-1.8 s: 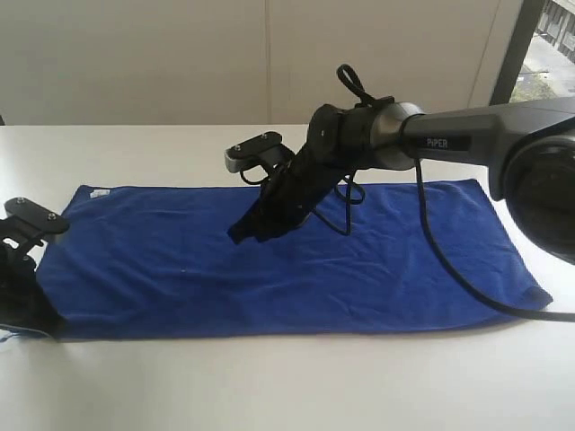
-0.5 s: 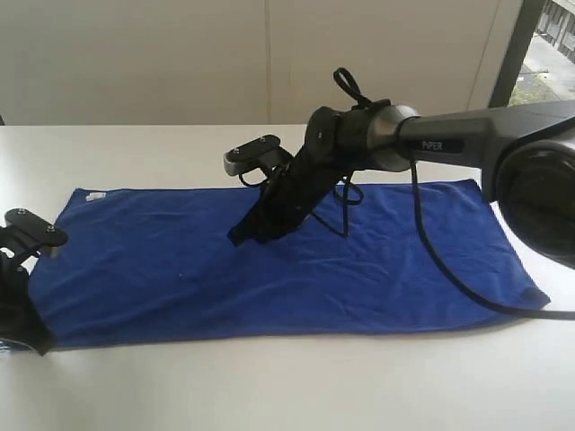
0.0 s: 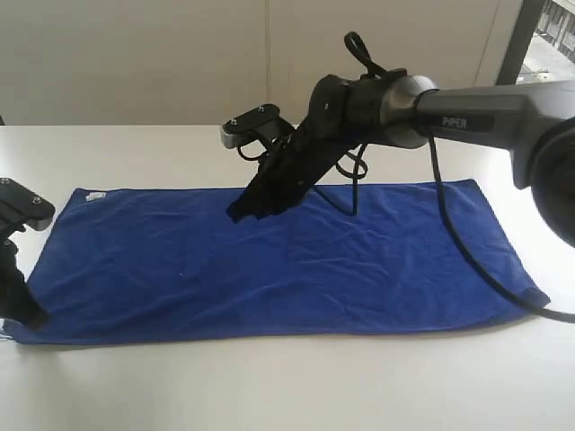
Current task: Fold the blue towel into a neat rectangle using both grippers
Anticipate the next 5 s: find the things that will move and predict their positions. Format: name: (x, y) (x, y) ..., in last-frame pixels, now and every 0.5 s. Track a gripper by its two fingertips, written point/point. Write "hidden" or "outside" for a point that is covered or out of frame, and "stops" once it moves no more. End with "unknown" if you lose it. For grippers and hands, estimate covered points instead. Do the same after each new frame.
robot's left gripper: (16, 307)/(19, 309) (81, 207)/(84, 208) (285, 211)/(287, 213) (328, 254)/(330, 256) (327, 268)/(329, 270) (328, 268)/(329, 269) (328, 268)/(329, 269) (328, 268)/(330, 269) (328, 268)/(330, 269) (273, 175)/(274, 177) outside/(1, 77)
robot's right gripper: (254, 214)/(254, 214) (338, 177)/(338, 177) (477, 243)/(477, 243) (491, 273)/(492, 273) (509, 303)/(509, 303) (537, 330)/(537, 330) (539, 298)/(539, 298) (537, 319)/(537, 319) (555, 341)/(555, 341) (561, 237)/(561, 237) (529, 227)/(529, 227)

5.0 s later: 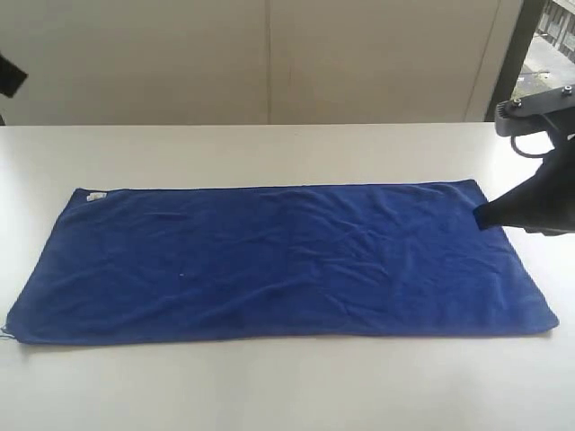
blue towel: (278, 263) (278, 263) (278, 263) (278, 263) (278, 263) (279, 264) (270, 264) (248, 264) (224, 263) (205, 263) (189, 265)
robot's left gripper: outside/(1, 77) outside outside outside stops
robot's right gripper: (529, 227)/(529, 227) (514, 213)/(514, 213) (496, 240)/(524, 238) (486, 230)/(513, 228) (481, 256)/(515, 254) (485, 256)/(506, 254) (474, 237)/(478, 236) (415, 208)/(419, 207) (360, 181)/(363, 180) (296, 174)/(299, 173) (213, 178)/(216, 177)

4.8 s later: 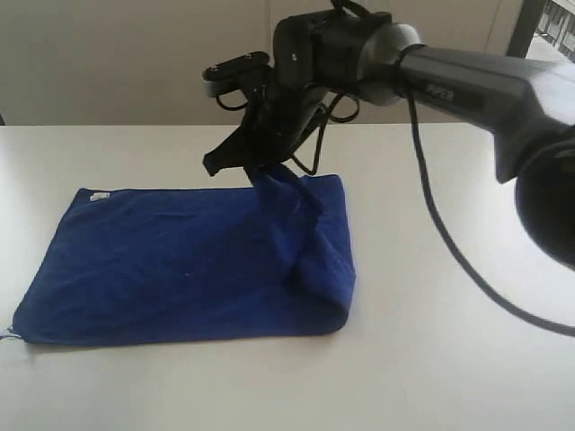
blue towel: (193, 264) (182, 265) (170, 267) (161, 267) (162, 267) (163, 267) (163, 267) (183, 264) (236, 260) (308, 262) (374, 262)
robot's right gripper: (247, 174)/(251, 173) (156, 178)/(160, 176) (91, 189)/(95, 188) (81, 216)/(108, 208) (84, 201)/(130, 180) (252, 187)/(252, 187) (266, 236)/(266, 236) (282, 245)/(283, 245) (329, 241)/(329, 241) (409, 260)/(409, 260) (476, 252)/(477, 252)

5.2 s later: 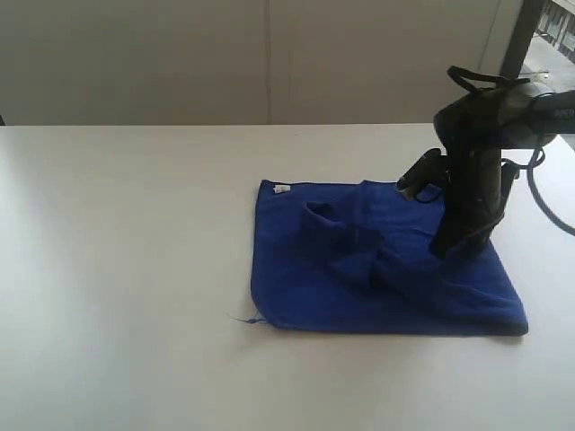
robot's left gripper: outside outside outside outside outside (81, 152)/(85, 153) (307, 176)/(309, 178) (357, 193)/(363, 240) (356, 211)/(362, 253) (364, 210)/(372, 250) (364, 231)/(367, 245)
robot's right gripper: (476, 252)/(476, 252) (455, 212)/(455, 212) (446, 105)/(446, 105) (467, 121)/(467, 121) (466, 116)/(467, 115) (446, 168)/(446, 168) (418, 187)/(418, 186) (410, 200)/(410, 200) (408, 199)/(408, 199) (403, 217)/(403, 217) (401, 218)/(401, 218)

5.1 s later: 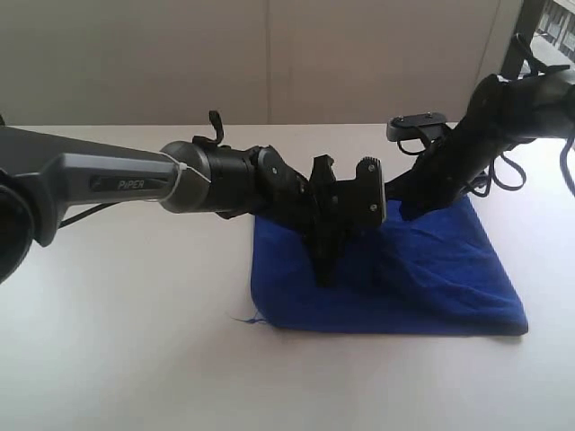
blue towel: (382, 261) (382, 261) (367, 263) (363, 263) (359, 263) stops
robot's left gripper: (365, 234)/(366, 239) (347, 246)/(347, 251) (287, 258)/(287, 263) (283, 251)/(282, 255) (271, 248)/(270, 253) (262, 229)/(251, 269) (281, 238)/(274, 284) (272, 269)/(264, 308) (246, 286)/(242, 321) (270, 293)/(271, 296) (256, 318)/(257, 321)
robot's right gripper: (401, 218)/(401, 218) (401, 217)/(401, 217) (400, 225)/(400, 225) (400, 226)/(400, 226) (400, 226)/(400, 226) (400, 226)/(400, 226) (421, 212)/(421, 212) (449, 256)/(449, 256) (444, 281)/(444, 281) (449, 268)/(449, 268) (455, 269)/(464, 260)

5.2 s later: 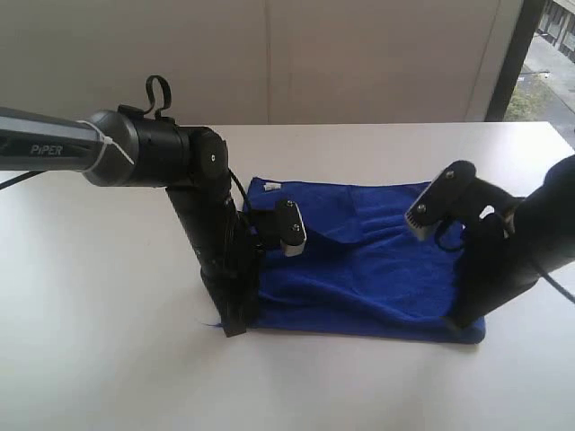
robot's left gripper: (256, 318)/(257, 321) (256, 319)/(257, 321) (256, 319)/(257, 321) (256, 319)/(257, 321) (256, 319)/(257, 321) (256, 319)/(257, 321) (256, 319)/(257, 321) (256, 318)/(257, 321) (259, 279)/(259, 282) (253, 268)/(253, 271) (252, 276)/(256, 303)
robot's right gripper: (460, 290)/(467, 279) (456, 319)/(467, 296) (447, 337)/(456, 312) (453, 337)/(458, 323) (483, 334)/(484, 333) (480, 342)/(489, 320) (452, 181)/(459, 177) (428, 209)/(428, 209) (414, 242)/(414, 242) (414, 246)/(414, 246) (408, 245)/(408, 244)

